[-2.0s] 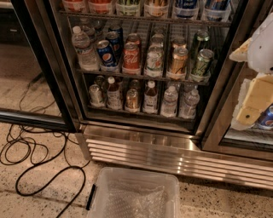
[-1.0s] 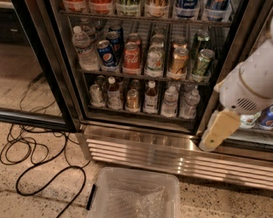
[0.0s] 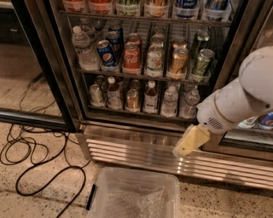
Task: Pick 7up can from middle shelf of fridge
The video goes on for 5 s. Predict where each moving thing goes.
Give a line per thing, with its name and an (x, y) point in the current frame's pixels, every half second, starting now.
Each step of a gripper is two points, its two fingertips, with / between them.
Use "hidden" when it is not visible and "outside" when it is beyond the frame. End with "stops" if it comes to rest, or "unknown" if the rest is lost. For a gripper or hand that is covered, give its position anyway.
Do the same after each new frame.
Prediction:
robot gripper with yellow fingers: (175, 155)/(197, 106) (154, 150)/(184, 110) (145, 143)/(178, 107) (134, 137)/(170, 104) (118, 126)/(159, 99) (117, 121)/(161, 96) (115, 118)/(160, 96) (120, 106)/(165, 89) (127, 94)/(173, 83) (122, 90)/(165, 80) (120, 81)/(157, 75)

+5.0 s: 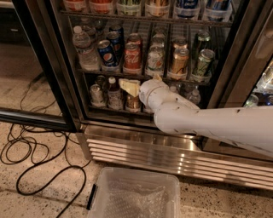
white 7up can: (155, 60) (154, 60) (154, 60) (155, 60) (155, 59) (155, 57) (156, 54) (155, 58) (154, 60) stops
robot gripper with yellow fingers: (120, 81)/(157, 75) (126, 73)/(150, 70) (129, 70)/(150, 68) (132, 68)/(152, 66) (136, 67)/(154, 65) (138, 65)/(155, 63) (140, 63)/(157, 61) (139, 66)/(159, 63) (138, 69)/(161, 66) (137, 73)/(163, 69) (134, 75)/(165, 71)

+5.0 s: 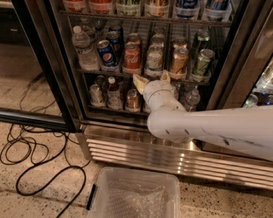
robot gripper with yellow fingers: (134, 75)/(165, 71) (132, 73)/(165, 68) (133, 69)/(165, 65) (135, 65)/(166, 62) (136, 64)/(167, 60) (138, 62)/(167, 59) (141, 59)/(168, 56) (143, 58)/(169, 56) (145, 58)/(167, 56) (145, 57)/(167, 56) (146, 56)/(168, 55)

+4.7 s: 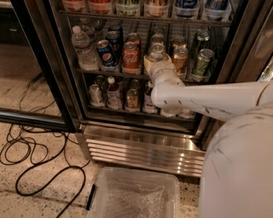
robot gripper with yellow fingers: (145, 56)/(168, 55) (146, 55)/(169, 55) (146, 55)/(169, 55) (146, 55)/(169, 55) (145, 55)/(169, 55) (143, 55)/(166, 55) (142, 56)/(165, 55) (142, 56)/(166, 56) (143, 57)/(166, 57) (144, 58)/(167, 59) (144, 61)/(168, 63)

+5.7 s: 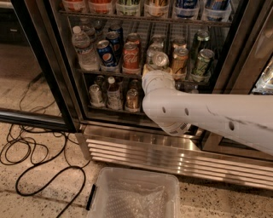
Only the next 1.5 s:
white 7up can: (158, 64) (158, 71) (158, 78) (158, 83)
robot gripper with yellow fingers: (145, 65)/(170, 68) (145, 72)/(170, 75) (144, 78)/(170, 81) (144, 83)/(170, 86)

